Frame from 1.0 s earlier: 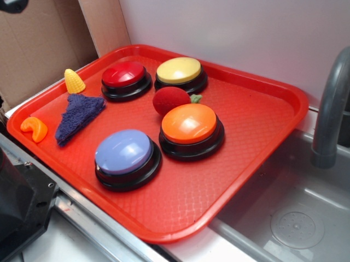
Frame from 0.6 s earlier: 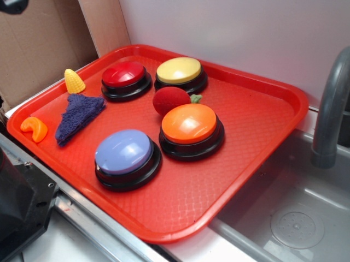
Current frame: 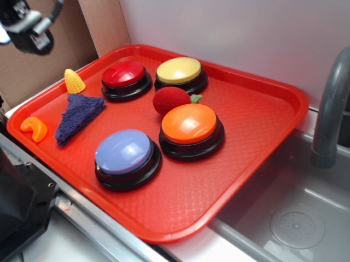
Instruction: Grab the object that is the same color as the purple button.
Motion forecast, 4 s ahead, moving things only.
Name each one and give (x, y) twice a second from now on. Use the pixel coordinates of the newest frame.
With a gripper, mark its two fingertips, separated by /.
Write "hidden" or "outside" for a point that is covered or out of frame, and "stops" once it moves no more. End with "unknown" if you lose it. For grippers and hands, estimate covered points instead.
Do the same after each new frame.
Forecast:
purple cloth: (78, 116) (78, 116) (78, 116) (78, 116) (78, 116) (78, 116) (77, 104) (85, 73) (97, 50)
robot's right gripper: (11, 41)/(43, 48) (33, 72)/(68, 74) (49, 97)/(85, 100) (62, 115)/(96, 115) (65, 125)/(98, 125) (72, 127)/(93, 126) (74, 120)/(89, 121) (85, 90)/(100, 91) (105, 56)/(120, 57)

